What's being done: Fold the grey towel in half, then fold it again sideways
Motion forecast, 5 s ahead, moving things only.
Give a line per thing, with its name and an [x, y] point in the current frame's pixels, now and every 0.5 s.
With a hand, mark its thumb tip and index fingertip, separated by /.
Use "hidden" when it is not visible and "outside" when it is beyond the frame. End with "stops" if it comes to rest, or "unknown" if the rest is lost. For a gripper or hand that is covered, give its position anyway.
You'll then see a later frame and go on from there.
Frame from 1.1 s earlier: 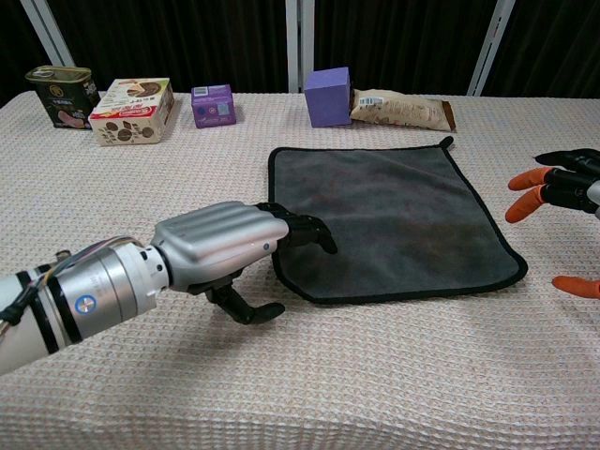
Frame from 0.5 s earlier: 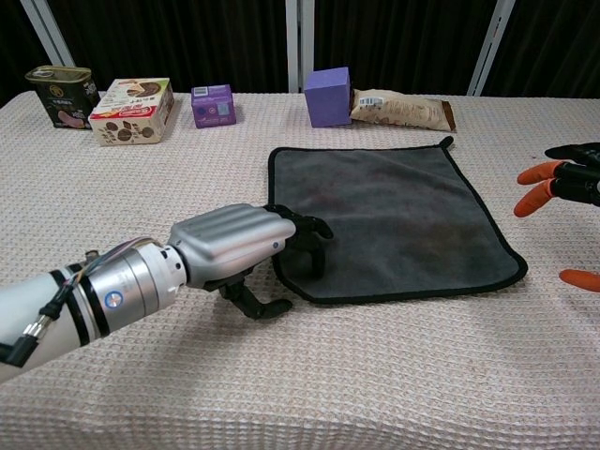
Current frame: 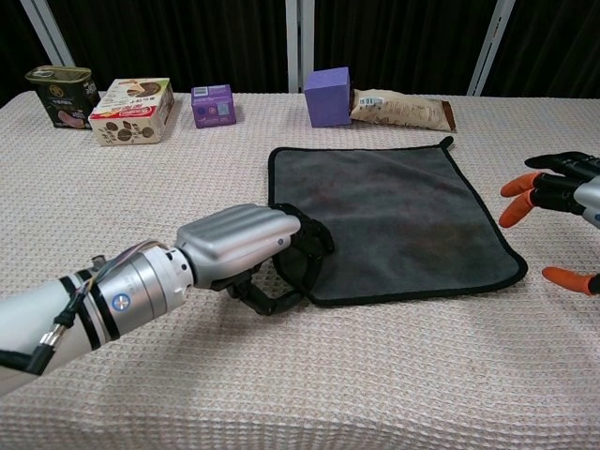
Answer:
grey and green towel: [385, 226] [385, 226] [382, 226] [368, 228] [350, 232] [348, 219] [344, 204] [341, 196] [345, 195] stops
left robot hand: [303, 294]/[307, 289] [302, 294]/[306, 288] [292, 288]/[296, 282] [255, 283]/[259, 278] [236, 272]/[241, 264] [252, 207]/[256, 196] [245, 172]/[248, 165] [243, 162]/[248, 150] [226, 148]/[241, 113] [158, 113]/[172, 57] [87, 131]/[106, 68]
right robot hand: [544, 272]/[502, 224] [526, 285]/[505, 263] [512, 282]/[503, 271] [499, 293]/[492, 283] [473, 271]/[468, 262] [448, 208]/[446, 199] [436, 173]/[434, 164] [426, 164]/[425, 155] [429, 163]/[420, 140] [450, 167]/[411, 98] [476, 194]/[439, 163]

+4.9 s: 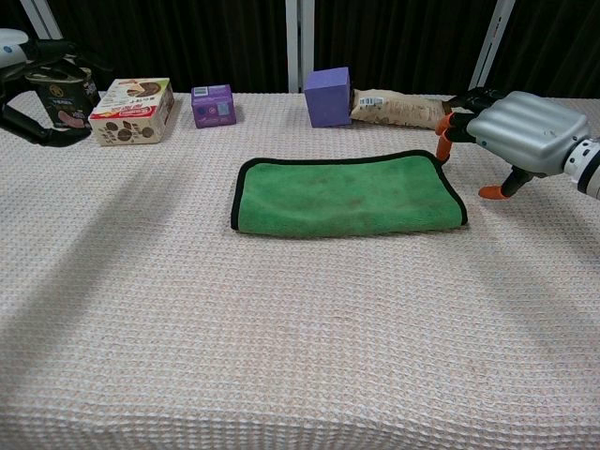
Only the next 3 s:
grey and green towel: [347, 195] [347, 195] [347, 196] [357, 193] [341, 193] [315, 196] [308, 196]
left robot hand: [90, 132]/[111, 69] [73, 127]/[86, 64] [66, 123]/[82, 62] [53, 116]/[71, 53] [36, 113]/[56, 47] [25, 113]/[45, 46] outside
right robot hand: [480, 192]/[442, 159] [462, 202]/[429, 177] [452, 197]/[429, 179] [456, 168]/[434, 154] [386, 153]/[362, 147] [301, 168]/[281, 165] [297, 145]/[234, 90]

